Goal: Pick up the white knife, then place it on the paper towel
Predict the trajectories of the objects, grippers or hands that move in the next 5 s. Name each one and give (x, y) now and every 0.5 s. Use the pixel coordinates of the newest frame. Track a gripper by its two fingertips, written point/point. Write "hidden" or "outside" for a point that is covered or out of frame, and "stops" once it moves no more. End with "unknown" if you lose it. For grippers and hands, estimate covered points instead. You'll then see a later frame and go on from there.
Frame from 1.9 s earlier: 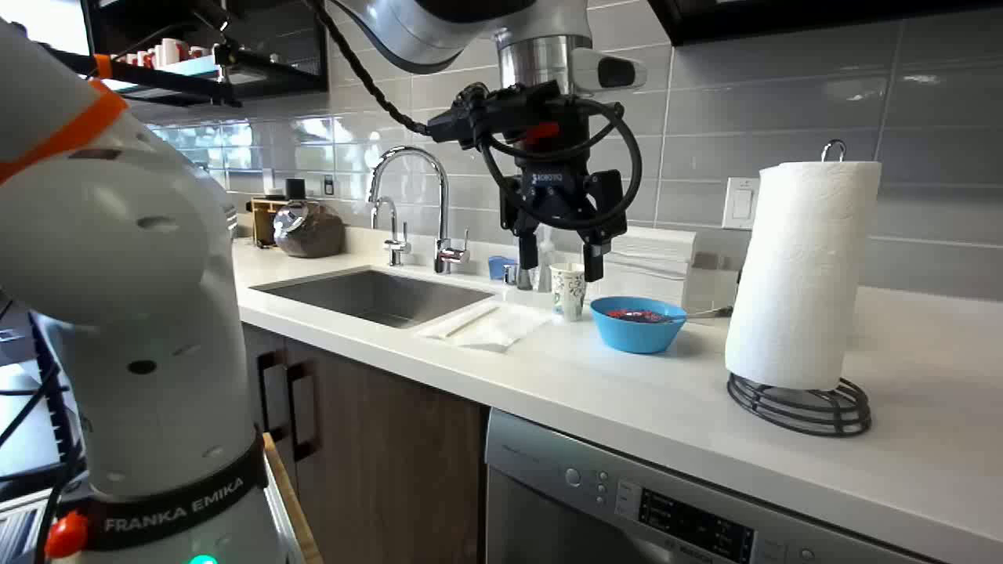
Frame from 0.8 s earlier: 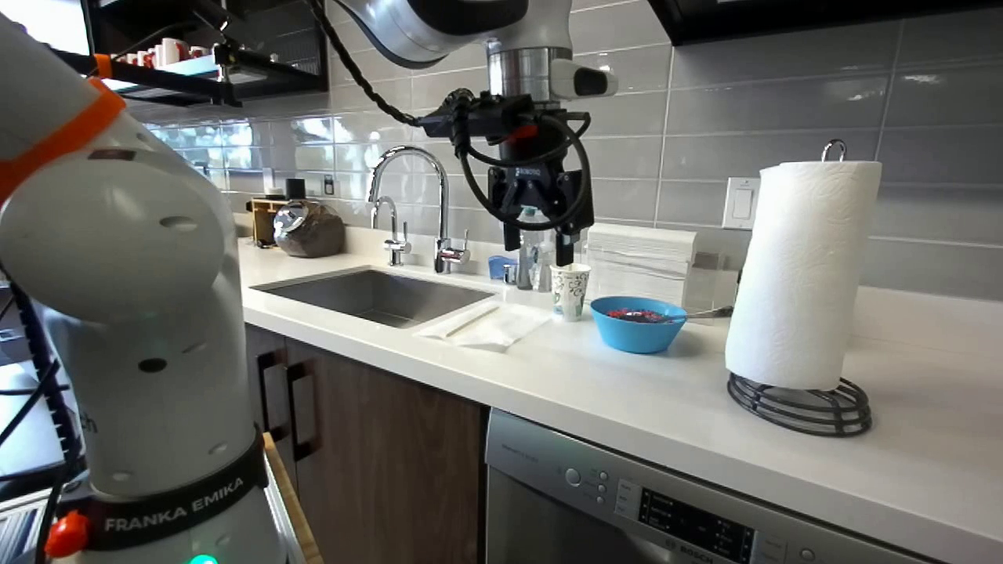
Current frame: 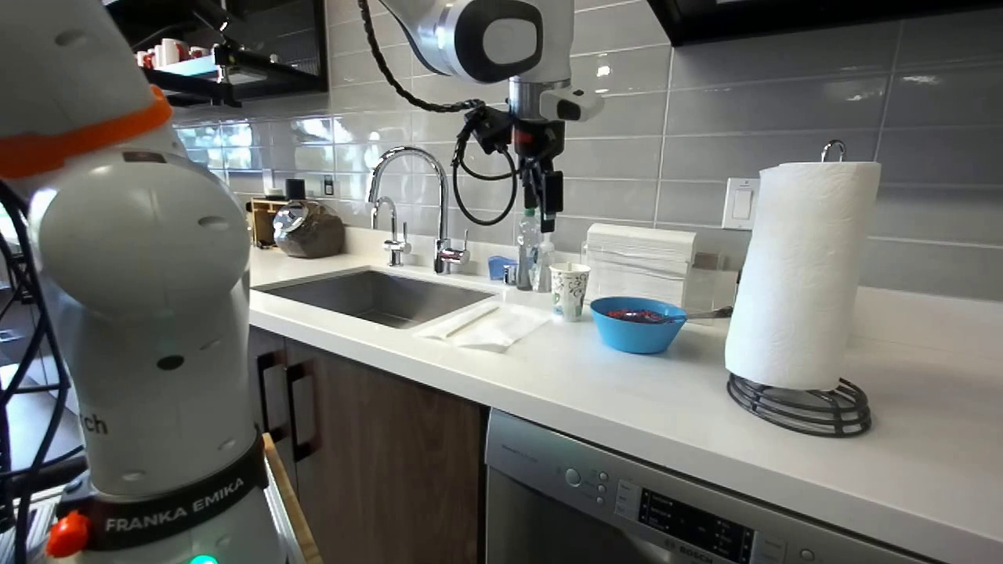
white plastic knife: (569, 285) (569, 285) (569, 285) (569, 285) (569, 285) (569, 285) (569, 285) (569, 285) (569, 284) (567, 273) (560, 248)
gripper: (548, 232)/(532, 211) (551, 252)/(548, 229) (553, 250)/(551, 228) (558, 252)/(555, 229) (565, 260)/(564, 241) (571, 266)/(571, 259) (569, 271)/(569, 264) (567, 268)/(567, 267) (567, 267)/(566, 266) (565, 255)/(565, 254) (558, 229)/(558, 228)

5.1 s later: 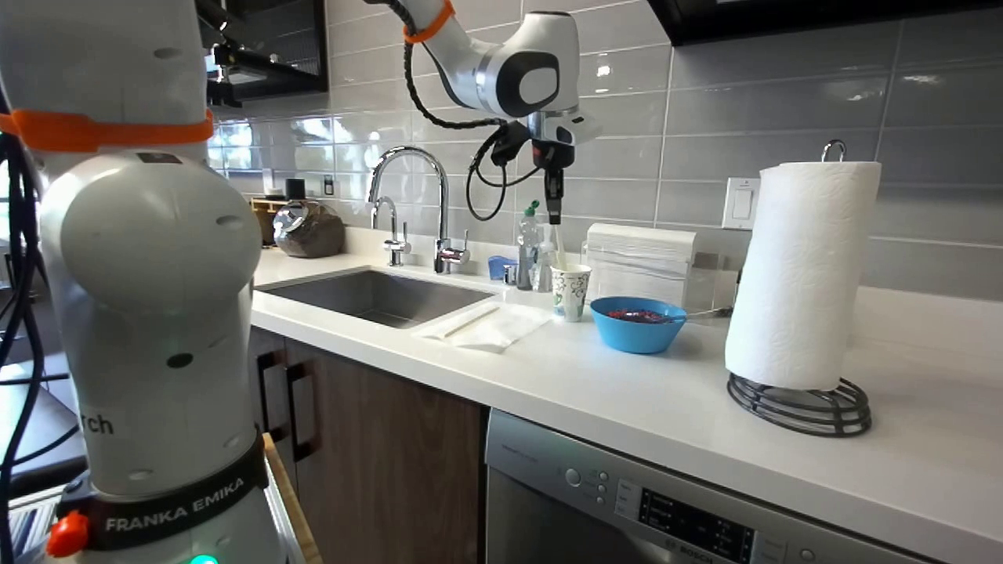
white plastic knife: (559, 244) (541, 226) (522, 208) (524, 221) (523, 235) (518, 252) (508, 293) (508, 296) hidden hidden hidden
gripper: (556, 225)/(556, 225) (539, 198)/(540, 197) (515, 188)/(515, 186) (520, 207)/(520, 206) (516, 205)/(517, 203) (516, 226)/(516, 224) (501, 273)/(501, 272) (500, 275)/(501, 273) (501, 292)/(502, 290) stops

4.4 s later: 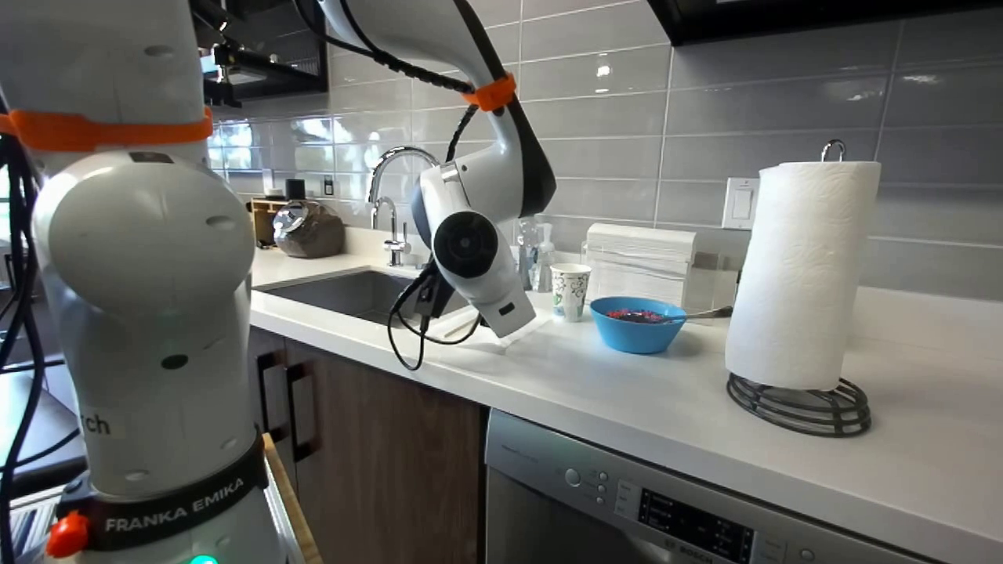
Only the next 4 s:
gripper: (500, 301)/(501, 300) (500, 297)/(500, 295) (504, 300)/(504, 298) (508, 304)/(508, 302) (507, 312)/(508, 310) (503, 323)/(508, 305) (502, 328)/(508, 302) (499, 336)/(508, 294) (452, 308)/(451, 269)

